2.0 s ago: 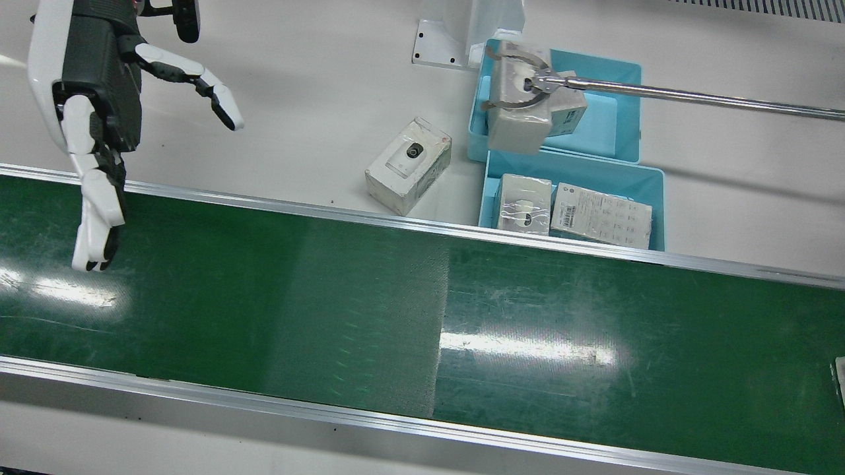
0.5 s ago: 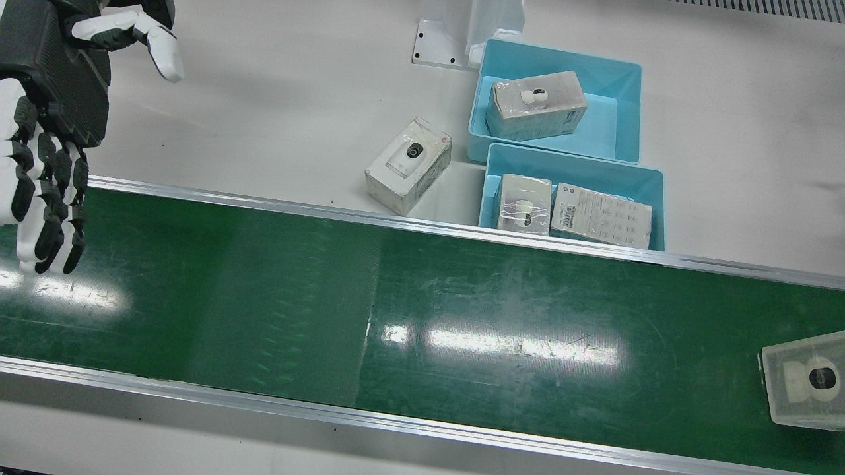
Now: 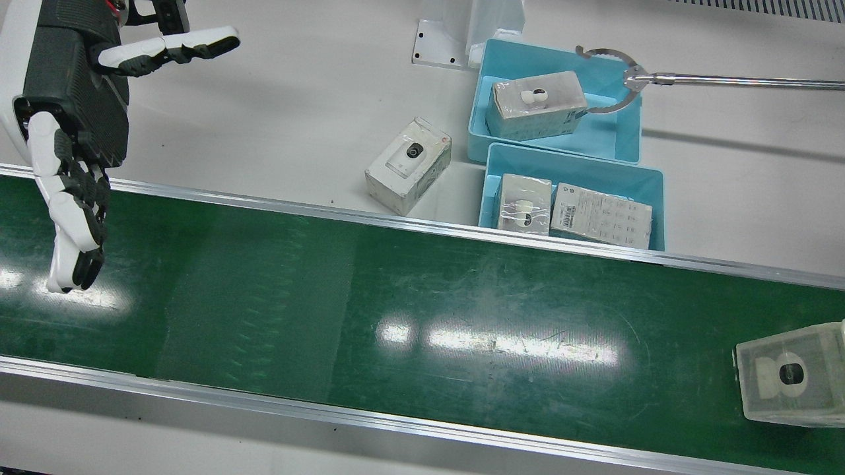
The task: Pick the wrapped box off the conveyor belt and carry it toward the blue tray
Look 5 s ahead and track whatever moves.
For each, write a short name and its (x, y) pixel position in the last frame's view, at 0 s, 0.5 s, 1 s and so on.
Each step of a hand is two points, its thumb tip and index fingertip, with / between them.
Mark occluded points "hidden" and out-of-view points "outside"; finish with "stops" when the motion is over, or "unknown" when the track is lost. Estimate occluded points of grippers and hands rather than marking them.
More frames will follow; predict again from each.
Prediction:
large plastic-wrapped box: (794, 376) (783, 371) (773, 366) (754, 362) (728, 357) (700, 353) (672, 349) (643, 345) (614, 341) (585, 336) (556, 333)
white box with barcode: (601, 219) (601, 219) (601, 219) (601, 219) (633, 215) (722, 205) (812, 194) hidden hidden hidden hidden
metal reacher claw tool: (710, 80) hidden hidden hidden (767, 194) hidden hidden hidden hidden (669, 124) (659, 128)
five-fingered robot hand: (236, 38)/(90, 248) (246, 76)/(116, 278) (256, 114)/(142, 308) (255, 134)/(150, 321) (250, 138)/(148, 322) (251, 141)/(151, 324) (252, 144)/(154, 325) (254, 149)/(156, 327) (257, 153)/(157, 327) (259, 158)/(159, 328) (258, 168)/(159, 335)

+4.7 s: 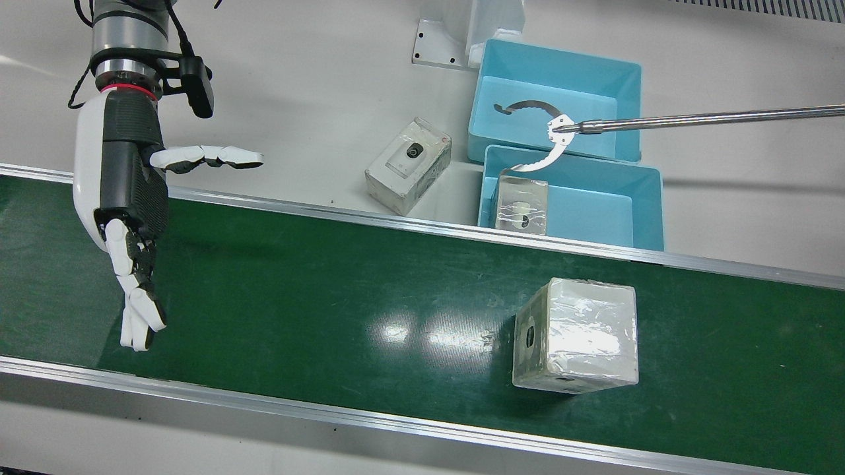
large plastic-wrapped box: (576, 335) (547, 331) (519, 328) (490, 323) (460, 319) (429, 315) (398, 310) (369, 307) (339, 303) (310, 299) (283, 296)
white box with camera picture: (408, 166) (411, 160) (413, 153) hidden hidden hidden (837, 174) hidden hidden hidden hidden
metal reacher claw tool: (669, 124) (654, 130) (639, 136) (692, 129) (796, 113) (803, 104) (779, 97) stops
five-fingered robot hand: (260, 160)/(160, 329) (257, 172)/(159, 338) (255, 185)/(159, 347) (253, 192)/(156, 356) (251, 196)/(152, 365) (253, 197)/(156, 366) (256, 198)/(163, 364) (258, 200)/(167, 365) (260, 202)/(171, 365) (262, 205)/(175, 366) (265, 208)/(180, 369)

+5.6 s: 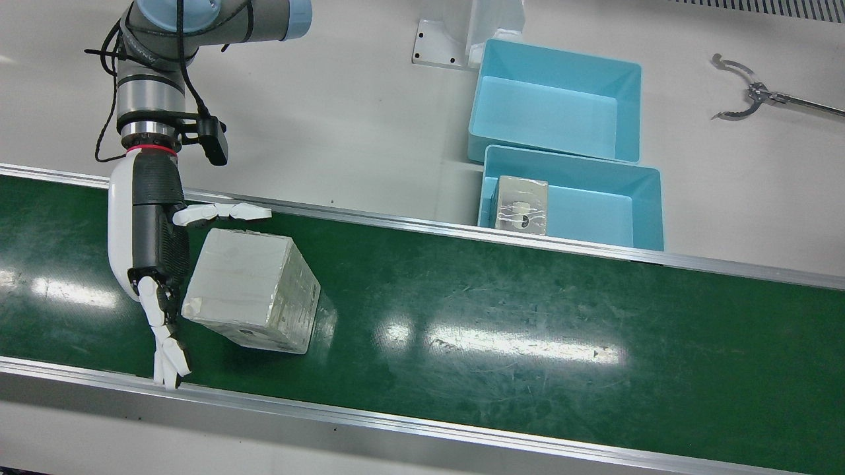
large plastic-wrapped box: (252, 292) (251, 279) (250, 266) (248, 252) (314, 190) (383, 126) (456, 100) (529, 77) (579, 63) (583, 86) (604, 141)
five-fingered robot hand: (269, 212)/(185, 372) (269, 210)/(196, 350) (268, 208)/(207, 328) (268, 206)/(219, 306) (322, 131)/(292, 252) (377, 54)/(368, 198) (446, 35)/(452, 155) (516, 18)/(536, 112) (566, 8)/(591, 84) (570, 12)/(584, 87) (570, 13)/(583, 89)

